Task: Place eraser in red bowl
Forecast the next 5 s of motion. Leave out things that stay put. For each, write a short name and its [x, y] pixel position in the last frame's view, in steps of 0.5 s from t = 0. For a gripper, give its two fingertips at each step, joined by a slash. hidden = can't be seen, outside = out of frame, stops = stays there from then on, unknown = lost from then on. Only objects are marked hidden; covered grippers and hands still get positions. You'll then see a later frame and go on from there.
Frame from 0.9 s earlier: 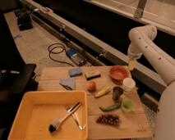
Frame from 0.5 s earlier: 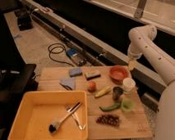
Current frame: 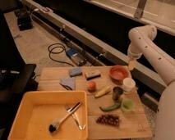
robot's right gripper: [129, 70]/[128, 57] [129, 70]/[128, 57] [129, 70]/[128, 57] [119, 67]/[116, 54] [108, 69]/[104, 56] [103, 71]/[98, 58] [99, 76]/[94, 64] [92, 77]/[88, 66] [91, 79]/[87, 68] [89, 80]/[86, 71] [89, 76]/[88, 74]

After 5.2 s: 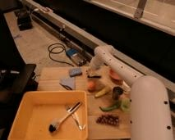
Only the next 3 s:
whiteboard eraser with black felt: [94, 74] [99, 66] [112, 63] [114, 70] [115, 71] [117, 73] [118, 74]
robot's right gripper: [90, 73]/[89, 72] [96, 63]/[96, 62] [108, 61]/[108, 60] [111, 68]/[111, 65] [113, 75]/[114, 65] [116, 76]/[118, 64] [120, 75]/[123, 62]

